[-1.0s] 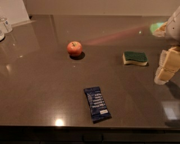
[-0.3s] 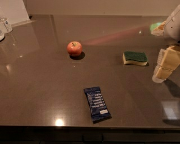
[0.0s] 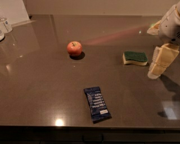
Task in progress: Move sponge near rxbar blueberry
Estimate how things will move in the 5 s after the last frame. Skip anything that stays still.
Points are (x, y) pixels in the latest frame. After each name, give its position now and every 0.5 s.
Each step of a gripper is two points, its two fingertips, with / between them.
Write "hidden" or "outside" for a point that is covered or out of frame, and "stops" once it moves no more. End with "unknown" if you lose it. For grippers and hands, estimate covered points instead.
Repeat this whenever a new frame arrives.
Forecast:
green and yellow sponge: (135, 58) (135, 58) (135, 58) (135, 58) (135, 58) (135, 58) (135, 58) (135, 59) (133, 60) (128, 64) (123, 72)
robot gripper: (148, 32)/(152, 77) (143, 33)/(146, 71) (140, 34)/(143, 68) (137, 36)/(140, 67) (134, 38)/(137, 65) (135, 42)/(138, 68) (135, 47)/(138, 69) (135, 51)/(137, 66) (132, 52)/(134, 65) (126, 55)/(130, 69) (121, 63)/(126, 78)

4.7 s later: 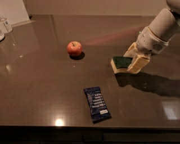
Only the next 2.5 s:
green and yellow sponge: (126, 65) (122, 76) (117, 84) (113, 89) (112, 91) (111, 97)
robot gripper: (124, 57)/(129, 70) (120, 66)/(125, 82) (115, 73)/(121, 91) (111, 78)/(116, 97) (110, 80)/(115, 99) (110, 75)/(120, 108)

